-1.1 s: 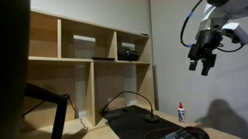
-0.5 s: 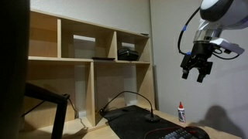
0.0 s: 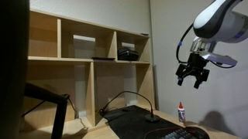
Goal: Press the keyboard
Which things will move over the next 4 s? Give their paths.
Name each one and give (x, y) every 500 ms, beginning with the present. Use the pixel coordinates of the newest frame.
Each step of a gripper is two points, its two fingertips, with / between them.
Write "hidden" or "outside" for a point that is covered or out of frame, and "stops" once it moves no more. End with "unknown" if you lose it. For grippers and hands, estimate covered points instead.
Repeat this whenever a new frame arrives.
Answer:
black robot gripper: (179, 85)/(196, 88) (195, 95)/(213, 97) (205, 110)/(226, 110) (213, 127)/(236, 127) (213, 130)/(236, 129) (211, 129)/(233, 129) (205, 132)/(227, 132) (201, 137)/(224, 137) (200, 137)/(223, 137)

